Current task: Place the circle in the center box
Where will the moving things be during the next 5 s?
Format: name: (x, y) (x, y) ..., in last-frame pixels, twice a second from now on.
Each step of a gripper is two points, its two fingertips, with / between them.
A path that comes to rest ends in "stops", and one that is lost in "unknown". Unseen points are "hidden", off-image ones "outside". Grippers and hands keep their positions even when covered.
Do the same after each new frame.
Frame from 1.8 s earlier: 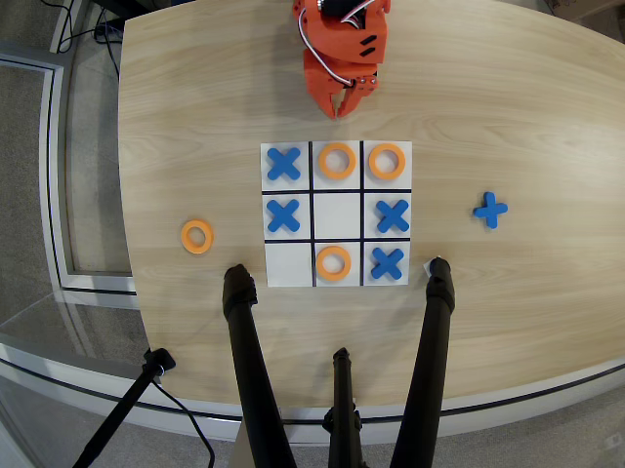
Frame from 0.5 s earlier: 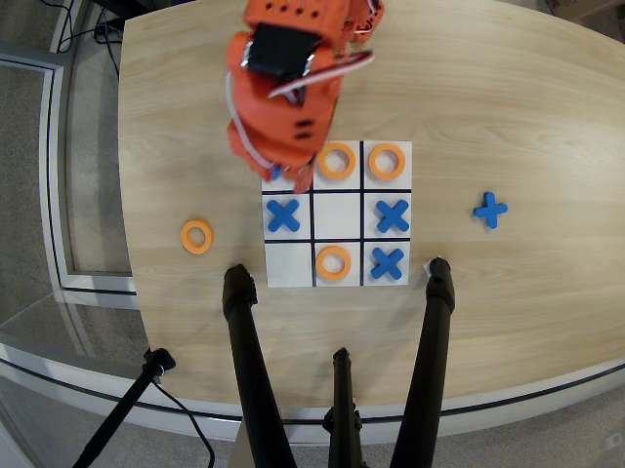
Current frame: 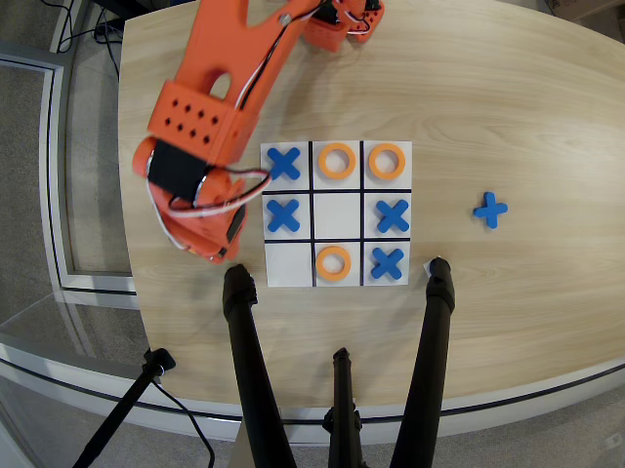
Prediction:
gripper: (208, 238)/(222, 248) (203, 244)/(218, 255) (201, 241)/(214, 252) (201, 235)/(214, 246) (204, 230)/(217, 241) (209, 216)/(222, 227) (197, 234)/(210, 245) (210, 211)/(222, 221) (210, 223)/(221, 232) (220, 208)/(222, 210) (231, 206)/(233, 208)

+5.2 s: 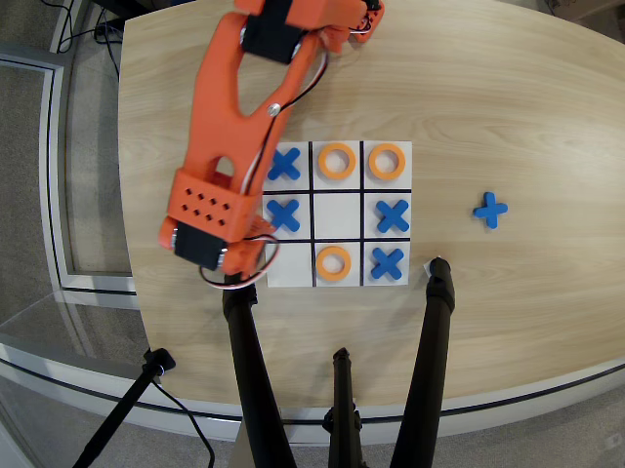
gripper: (248, 211)/(250, 213) (324, 199)/(327, 201) (348, 203)/(351, 204) (348, 208)/(350, 209) (349, 217)/(352, 218) (349, 219)/(355, 223) (329, 237)/(339, 243) (255, 190)/(266, 198) (227, 134)/(235, 142) (242, 95)/(245, 99) (248, 54)/(248, 54)

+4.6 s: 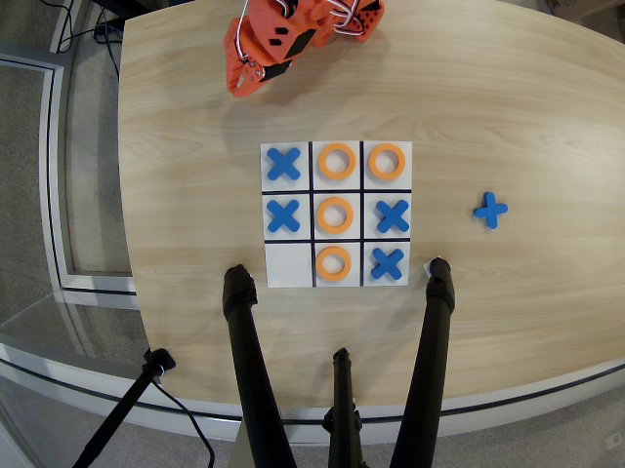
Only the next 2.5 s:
gripper: (240, 87)/(241, 88) (246, 47)/(246, 47) (244, 20)/(244, 20) stops

